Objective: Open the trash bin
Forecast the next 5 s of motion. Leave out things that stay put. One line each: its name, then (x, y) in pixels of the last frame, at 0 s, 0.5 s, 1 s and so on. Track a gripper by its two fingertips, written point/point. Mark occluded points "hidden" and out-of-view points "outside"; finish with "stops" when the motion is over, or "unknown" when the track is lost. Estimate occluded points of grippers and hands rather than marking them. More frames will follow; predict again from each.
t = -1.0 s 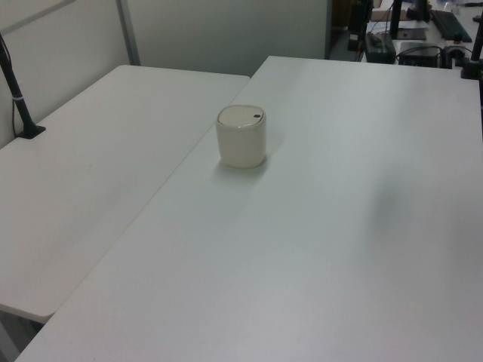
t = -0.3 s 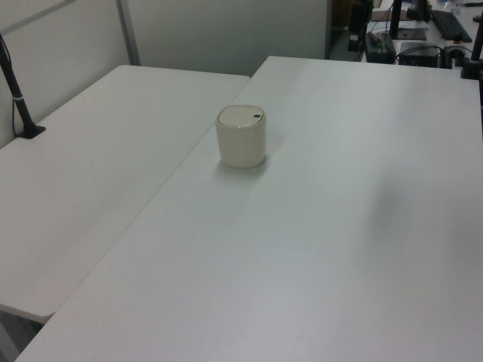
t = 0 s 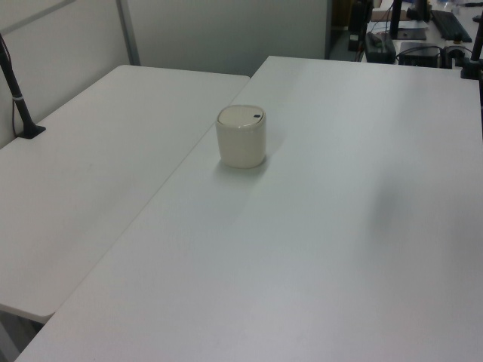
gripper: (360, 41)/(353, 51) (360, 41)/(353, 51) (360, 41)/(353, 51) (356, 45)/(353, 54) (324, 53)/(322, 55) (282, 71)/(282, 71) (260, 93)/(260, 93) (257, 111)/(256, 111) stops

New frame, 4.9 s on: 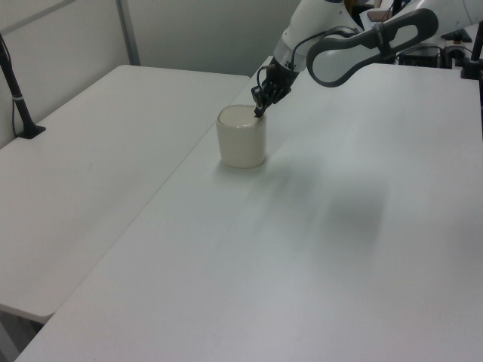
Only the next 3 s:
cream trash bin lid: (240, 115) (225, 98) stops
gripper: (258, 114)/(257, 114) (264, 85)/(263, 85) (300, 55)/(293, 55) (343, 42)/(317, 45) (378, 49)/(351, 56) (379, 49)/(362, 59) (376, 42)/(370, 53)

